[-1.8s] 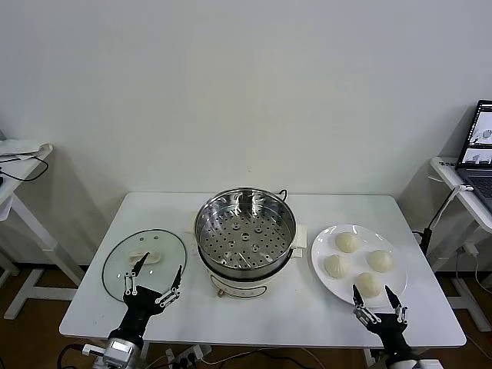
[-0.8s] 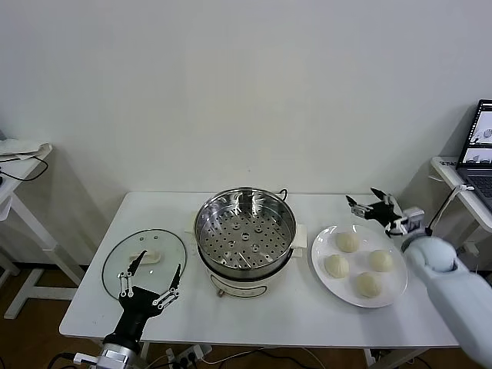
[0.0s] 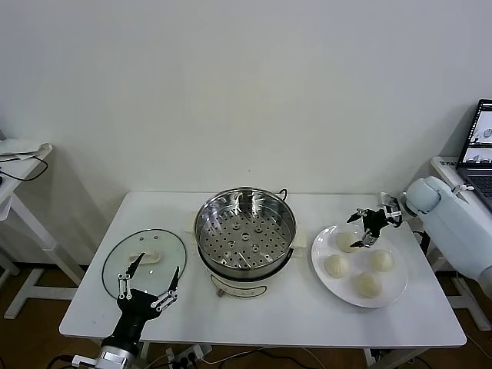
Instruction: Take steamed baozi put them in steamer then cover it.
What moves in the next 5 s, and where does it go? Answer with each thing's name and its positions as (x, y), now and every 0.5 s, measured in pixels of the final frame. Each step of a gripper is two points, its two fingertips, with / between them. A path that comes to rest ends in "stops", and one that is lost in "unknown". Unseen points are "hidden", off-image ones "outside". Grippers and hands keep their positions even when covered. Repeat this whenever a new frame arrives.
white steamed baozi: (347, 241) (347, 241) (345, 241) (344, 224) (299, 182) (259, 198) (249, 210) (242, 218) stops
robot's left gripper: (141, 253)/(177, 267) (140, 256)/(176, 269) (138, 256)/(174, 269) (137, 254)/(173, 267) (139, 253)/(176, 266) (140, 250)/(177, 263) (137, 247)/(174, 259) (132, 246)/(170, 258) (133, 246)/(171, 258) (132, 251)/(170, 263) (133, 256)/(170, 268)
robot's right gripper: (353, 224)/(356, 248) (350, 229)/(357, 252) (349, 231)/(355, 250) (338, 207)/(348, 225) (286, 174)/(305, 188) (250, 197)/(272, 203) (239, 212)/(260, 216) (235, 211)/(262, 217) (283, 188)/(305, 208) (334, 226)/(348, 251) (340, 247)/(349, 272)

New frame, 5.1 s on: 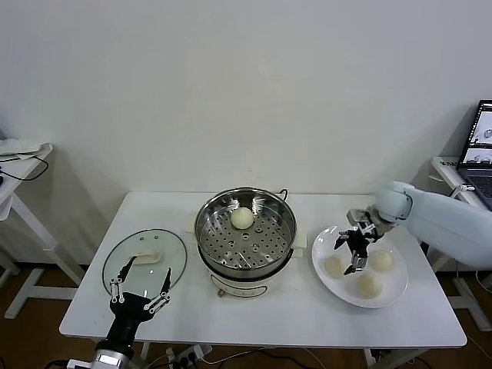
white steamed baozi: (337, 266) (337, 266) (337, 257) (325, 225) (280, 210) (241, 226) (222, 236) stops
robot's left gripper: (132, 257)/(169, 269) (131, 257)/(167, 269) (132, 256)/(169, 268) (135, 252)/(172, 264) (136, 246)/(173, 258) (135, 245)/(173, 257) (132, 246)/(170, 257) (131, 246)/(169, 257) (134, 246)/(172, 258) (135, 250)/(173, 262) (133, 251)/(172, 263)
robot's right gripper: (340, 249)/(348, 274) (337, 254)/(344, 277) (339, 248)/(345, 268) (324, 208)/(334, 227) (273, 201)/(284, 219) (233, 218)/(243, 236) (220, 226)/(229, 246) (228, 216)/(240, 240) (312, 201)/(326, 226) (366, 244)/(381, 270) (367, 264)/(382, 290)

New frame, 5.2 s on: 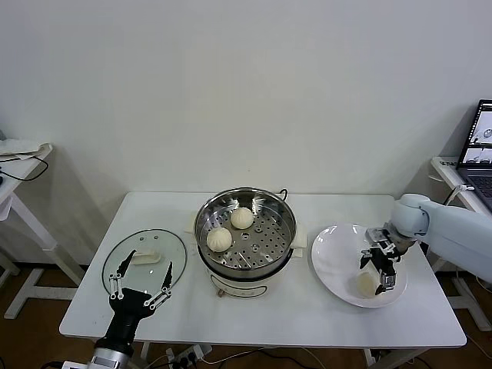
white steamed baozi: (368, 284) (346, 259) (323, 234) (301, 208) (281, 226) (262, 244) (249, 255) stops
robot's right gripper: (366, 268)/(380, 293) (367, 275)/(378, 295) (354, 246)/(366, 265) (294, 200)/(314, 214) (254, 227)/(278, 229) (246, 248)/(269, 244) (241, 260)/(264, 253) (242, 241)/(272, 237) (314, 193)/(337, 214) (372, 216)/(383, 241) (381, 242)/(389, 266)

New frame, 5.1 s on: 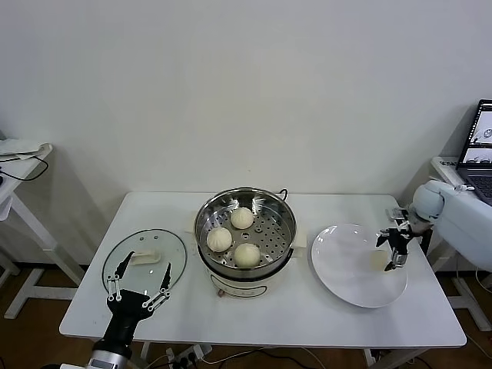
white steamed baozi: (381, 261) (381, 261) (377, 247) (331, 214) (294, 214) (269, 224) (270, 231) stops
robot's left gripper: (130, 252)/(169, 263) (132, 253)/(171, 265) (131, 251)/(170, 263) (134, 247)/(173, 260) (136, 246)/(175, 258) (134, 245)/(173, 256) (134, 245)/(173, 256) (132, 244)/(171, 255) (131, 239)/(170, 251) (127, 235)/(165, 247) (119, 237)/(154, 251)
robot's right gripper: (382, 246)/(390, 270) (381, 250)/(387, 272) (379, 244)/(385, 260) (334, 203)/(343, 220) (287, 202)/(297, 219) (270, 217)/(279, 233) (272, 223)/(282, 240) (269, 218)/(282, 242) (251, 202)/(262, 229) (261, 126)/(249, 155) (337, 144)/(310, 156)

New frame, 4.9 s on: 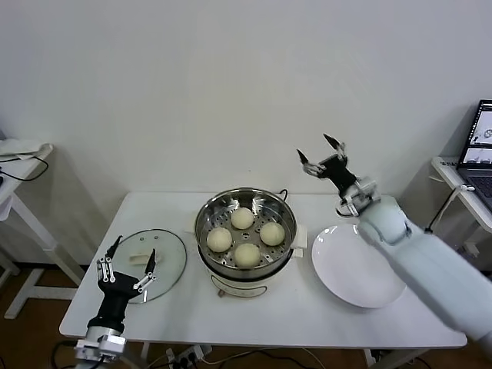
glass lid with white handle: (145, 265) (145, 265) (145, 265) (145, 265) (145, 265) (145, 265) (145, 265) (143, 263) (130, 242) (157, 209) (221, 209)
robot's left gripper: (120, 235)/(156, 248) (126, 249)/(151, 264) (135, 255)/(149, 270) (134, 247)/(144, 262) (134, 240)/(143, 255) (136, 235)/(145, 250) (139, 233)/(145, 245) (142, 240)/(143, 243) (129, 229)/(131, 231) (126, 178)/(128, 180) (211, 172)/(213, 175)
robot's right gripper: (326, 132)/(299, 148) (365, 193)/(336, 196) (378, 226)/(349, 225) (376, 237)/(347, 236) (373, 243)/(344, 242) (371, 245)/(342, 244) (371, 244)/(342, 243) (370, 244)/(341, 243) (367, 244)/(338, 244) (371, 240)/(342, 239) (374, 239)/(345, 238)

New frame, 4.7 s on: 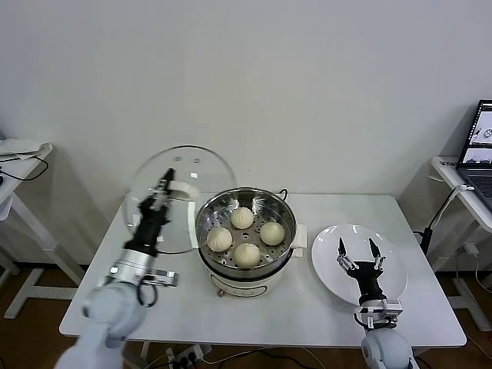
glass lid with white handle: (181, 200) (247, 215) (246, 221) (245, 225) stops
robot's left gripper: (158, 168)/(160, 171) (234, 178)/(236, 181) (244, 188)/(245, 192) (244, 192)/(245, 195) (245, 193)/(245, 196) (246, 197)/(246, 201) (247, 198)/(247, 201) (243, 193)/(244, 206) (236, 194)/(241, 215) (209, 198)/(222, 224) (150, 205)/(180, 221)

